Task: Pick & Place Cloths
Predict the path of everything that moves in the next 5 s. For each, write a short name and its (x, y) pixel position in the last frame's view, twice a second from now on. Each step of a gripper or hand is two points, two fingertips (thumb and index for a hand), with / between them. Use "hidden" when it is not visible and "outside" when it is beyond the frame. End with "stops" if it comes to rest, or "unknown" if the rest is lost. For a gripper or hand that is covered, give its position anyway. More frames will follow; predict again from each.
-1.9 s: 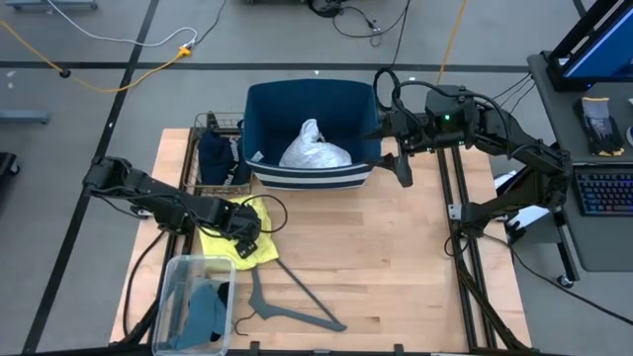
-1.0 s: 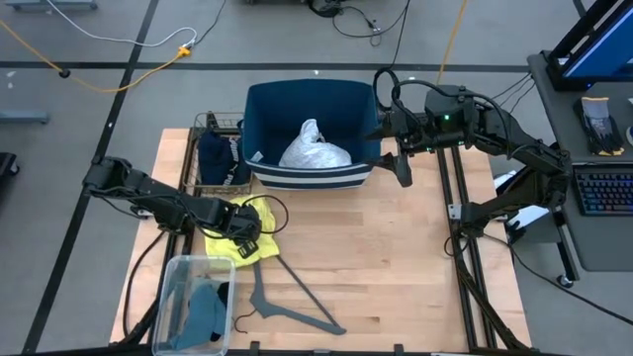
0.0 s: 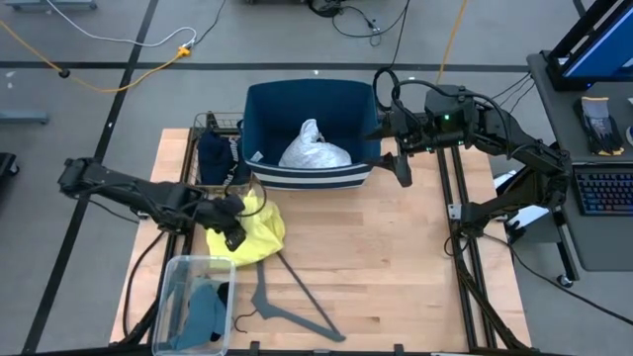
yellow cloth: (247, 229) (257, 221) (266, 205) (255, 177) (245, 145) (253, 112) (283, 97) (310, 103) (315, 115) (315, 129) (315, 138)
hand (bare) on the left: outside outside outside outside outside (91, 184)/(80, 199) (158, 105)/(156, 119) outside outside outside outside
robot's left gripper: (245, 230)/(246, 232) (248, 217)/(249, 218) (248, 201)/(248, 202) (235, 174)/(233, 175) (229, 148)/(228, 150) (238, 115)/(238, 118) (294, 88)/(296, 91) (313, 88)/(315, 91) (313, 107)/(313, 109) (313, 134)/(314, 137) (313, 139)/(313, 143)

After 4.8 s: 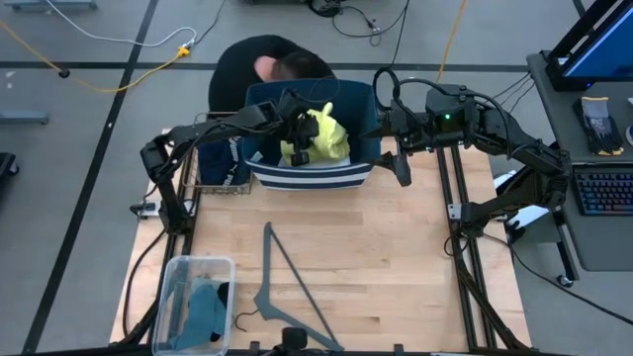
robot's left gripper: (314, 139)/(314, 143) (311, 138)/(312, 145) (312, 132)/(315, 149) (322, 116)/(326, 133) (323, 129)/(326, 140) (302, 103)/(307, 115) (262, 119)/(267, 132) (261, 157)/(261, 170) (246, 172)/(243, 185) (233, 181)/(229, 195) (239, 188)/(235, 201)
robot's right gripper: (360, 160)/(360, 139) (360, 160)/(360, 139) (360, 160)/(360, 139) (360, 160)/(360, 139) (360, 160)/(360, 139) (363, 164)/(363, 144) (369, 170)/(369, 150) (373, 176)/(373, 156) (396, 179)/(395, 160) (406, 181)/(408, 164) (410, 179)/(414, 164)

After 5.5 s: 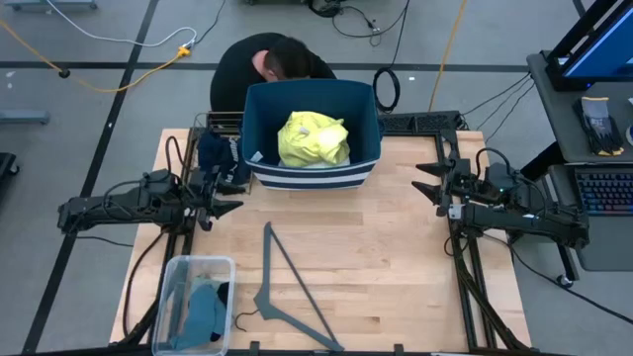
hand (bare) on the left: outside outside outside outside (425, 107)/(431, 114) (454, 113)/(459, 121) (457, 117)/(462, 125) (442, 112)/(448, 119) outside outside outside
robot's right gripper: (411, 182)/(415, 167) (406, 186)/(410, 173) (397, 191)/(402, 178) (403, 190)/(407, 179) (402, 187)/(408, 177) (399, 191)/(406, 180) (399, 187)/(406, 176) stops

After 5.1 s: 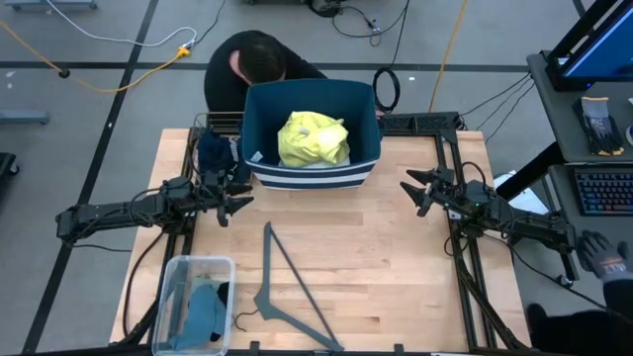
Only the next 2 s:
hand (gloved) on the right: (622, 242)/(594, 231) (610, 236)/(583, 229) stops

